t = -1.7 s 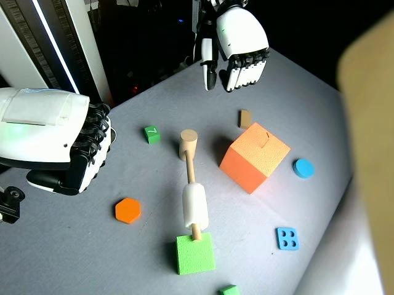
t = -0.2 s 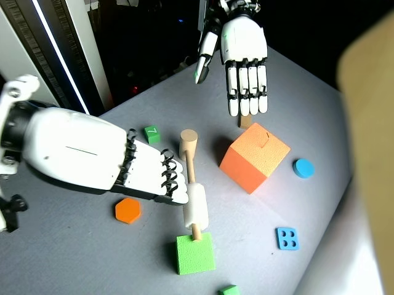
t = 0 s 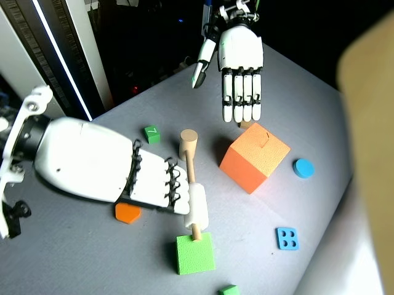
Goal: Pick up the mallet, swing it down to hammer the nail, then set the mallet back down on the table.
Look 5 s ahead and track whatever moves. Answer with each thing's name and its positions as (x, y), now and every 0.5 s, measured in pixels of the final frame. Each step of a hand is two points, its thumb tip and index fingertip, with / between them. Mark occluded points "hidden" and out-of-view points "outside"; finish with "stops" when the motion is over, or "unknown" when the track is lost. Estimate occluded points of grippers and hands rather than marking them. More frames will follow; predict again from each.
left robot hand: (132, 169)/(183, 174) (146, 182)/(205, 181) (157, 194)/(226, 186) (166, 198)/(238, 188) (172, 198)/(241, 191) (174, 202)/(242, 194) (179, 200)/(240, 196) (181, 202)/(241, 198) (182, 202)/(239, 199) (183, 203)/(233, 201) (183, 203)/(227, 203)
right robot hand: (195, 87)/(228, 120) (197, 90)/(230, 124) (199, 93)/(231, 127) (201, 96)/(234, 129) (202, 98)/(235, 131) (201, 99)/(234, 132) stops

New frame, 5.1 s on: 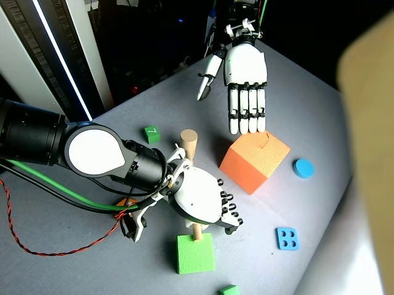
wooden mallet with white grip: (193, 184) (193, 184) (193, 184) (193, 185) (190, 186) (180, 183) (164, 170) (171, 163) (207, 162) (238, 154) (252, 149)
left robot hand: (183, 203)/(225, 203) (183, 203)/(225, 202) (183, 202)/(222, 201) (183, 200)/(214, 198) (181, 199)/(203, 195) (172, 192)/(191, 189) (156, 179)/(174, 176) (157, 173)/(182, 168) (193, 170)/(219, 166) (226, 162)/(250, 159) (240, 157)/(264, 154)

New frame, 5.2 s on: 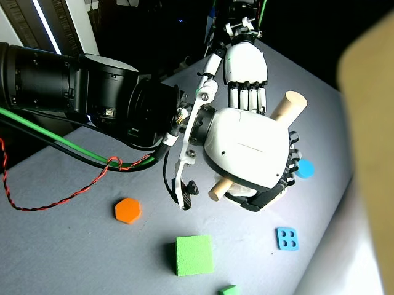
wooden mallet with white grip: (256, 148) (257, 153) (259, 157) (260, 162) (245, 173) (243, 172) (206, 171) (173, 170) (173, 159) (183, 158) (186, 157)
left robot hand: (244, 156)/(268, 153) (245, 161)/(269, 158) (247, 166)/(270, 163) (248, 170)/(271, 168) (233, 180)/(254, 179) (230, 181)/(254, 178) (192, 179)/(218, 175) (161, 176)/(185, 173) (163, 164)/(183, 162) (174, 163)/(194, 160) (177, 162)/(198, 160)
right robot hand: (198, 99)/(234, 133) (198, 99)/(234, 133) (198, 99)/(234, 133) (198, 99)/(234, 133) (198, 99)/(234, 133) (198, 99)/(233, 133) (198, 99)/(233, 133) (198, 99)/(233, 134) (204, 96)/(242, 131) (215, 89)/(257, 122) (213, 86)/(256, 118)

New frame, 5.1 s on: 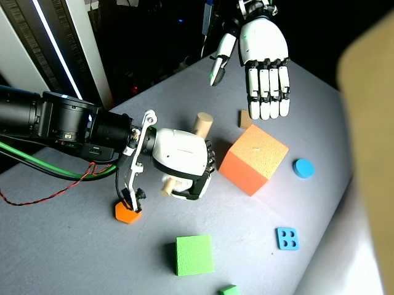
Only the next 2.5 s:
wooden mallet with white grip: (187, 157) (187, 177) (175, 181) stops
left robot hand: (177, 162)/(198, 160) (179, 163)/(209, 165) (175, 165)/(208, 171) (168, 160)/(212, 170) (152, 156)/(204, 160) (143, 161)/(197, 161)
right robot hand: (212, 85)/(255, 118) (208, 83)/(250, 117) (202, 82)/(243, 117) (200, 81)/(242, 116) (196, 82)/(237, 114) (192, 87)/(230, 106)

